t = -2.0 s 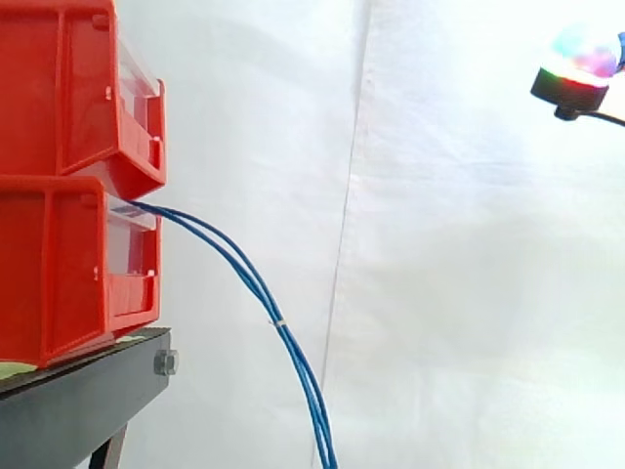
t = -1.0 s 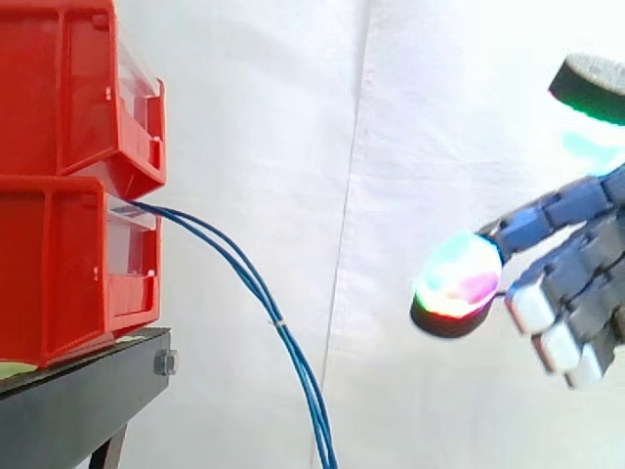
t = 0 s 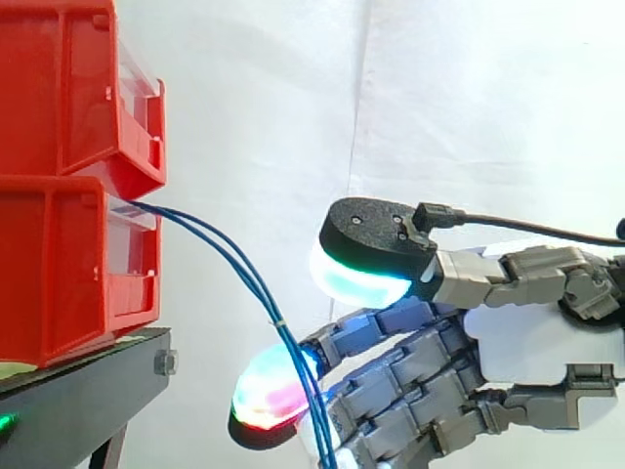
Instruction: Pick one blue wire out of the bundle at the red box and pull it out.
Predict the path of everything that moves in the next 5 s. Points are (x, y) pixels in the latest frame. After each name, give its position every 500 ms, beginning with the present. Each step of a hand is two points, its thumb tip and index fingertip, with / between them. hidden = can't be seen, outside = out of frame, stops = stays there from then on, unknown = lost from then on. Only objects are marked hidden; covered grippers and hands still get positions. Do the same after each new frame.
blue wire: (270, 299) (270, 299) (270, 299) (270, 299) (271, 299) (273, 300) (276, 304) (279, 304) (293, 298) (309, 292) (319, 288)
blue wire: (268, 303) (268, 303) (268, 303) (268, 303) (268, 303) (269, 304) (271, 306) (274, 306) (290, 301) (307, 295) (319, 291)
blue wire: (265, 305) (265, 305) (265, 305) (265, 305) (265, 305) (266, 306) (268, 308) (271, 308) (286, 302) (302, 296) (312, 293)
five-fingered robot hand: (324, 269)/(250, 399) (313, 269)/(248, 382) (305, 273)/(246, 372) (296, 290)/(240, 381) (281, 304)/(224, 384) (274, 297)/(214, 361) (294, 330)/(228, 398) (302, 340)/(233, 415) (299, 301)/(234, 384) (294, 261)/(238, 347) (289, 253)/(247, 327)

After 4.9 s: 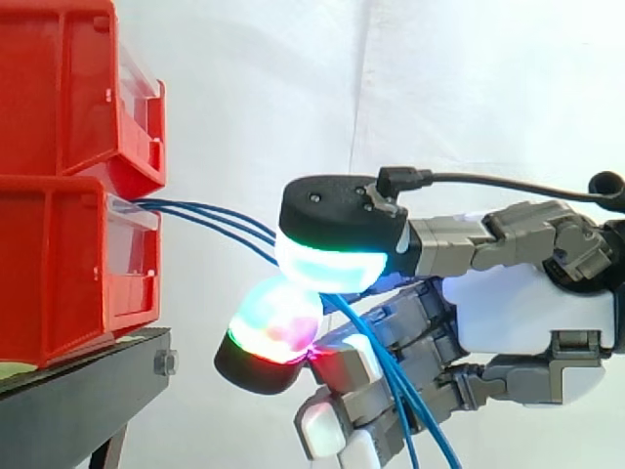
blue wire: (318, 287) (322, 289) (320, 298) (321, 299) (337, 286) (357, 273) (377, 259) (394, 248) stops
blue wire: (318, 291) (320, 292) (317, 300) (319, 302) (335, 289) (353, 274) (370, 259) (385, 247) (386, 244) stops
blue wire: (311, 292) (314, 294) (311, 301) (313, 304) (329, 292) (346, 276) (364, 259) (378, 246) (380, 244) stops
five-fingered robot hand: (289, 260)/(248, 328) (290, 224)/(243, 322) (302, 256)/(259, 362) (315, 281)/(277, 375) (323, 263)/(285, 340) (334, 246)/(296, 315) (344, 228)/(307, 290) (353, 213)/(316, 269) (353, 208)/(317, 267) (353, 203)/(318, 265) (355, 201)/(319, 265)

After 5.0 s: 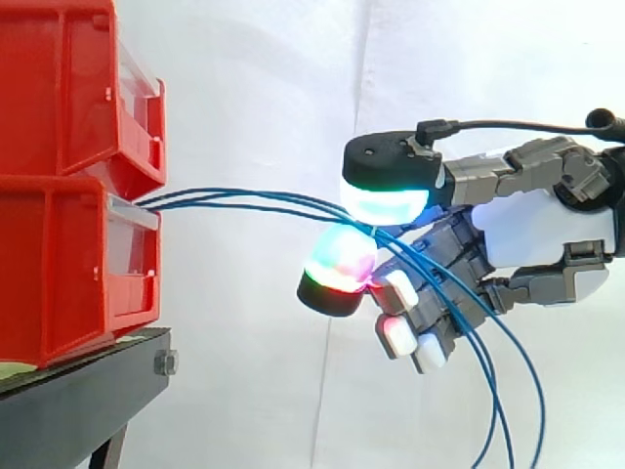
blue wire: (394, 243) (389, 246) (391, 240) (391, 244) (390, 245) (387, 247) (379, 248) (379, 246) (378, 247) (376, 248) (390, 241)
blue wire: (385, 240) (382, 245) (384, 241) (383, 241) (384, 244) (379, 256) (366, 261) (364, 262) (362, 263) (360, 264) (373, 260)
blue wire: (381, 240) (378, 246) (380, 243) (380, 243) (380, 244) (376, 256) (345, 276) (336, 285) (333, 285) (331, 286) (344, 285)
five-fingered robot hand: (355, 201)/(319, 265) (355, 214)/(323, 268) (371, 243)/(321, 261) (352, 199)/(323, 260) (355, 213)/(326, 259) (361, 234)/(322, 260) (358, 197)/(320, 260) (353, 194)/(322, 260) (355, 196)/(323, 260) (355, 211)/(324, 261) (357, 206)/(329, 247)

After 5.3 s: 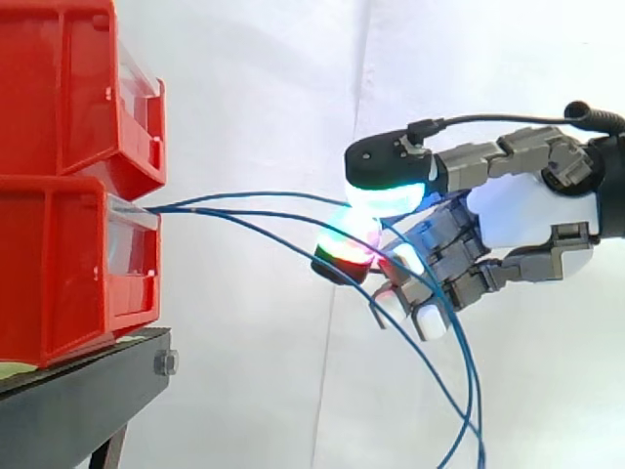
blue wire: (400, 235) (446, 212) (452, 176) stops
blue wire: (383, 256) (395, 274) (274, 300) (293, 290) (297, 288) (292, 290) stops
blue wire: (353, 284) (358, 293) (256, 313) (274, 309) (273, 309) (266, 312) stops
five-fingered robot hand: (357, 199)/(332, 237) (414, 190)/(393, 227) (441, 162)/(420, 198) stops

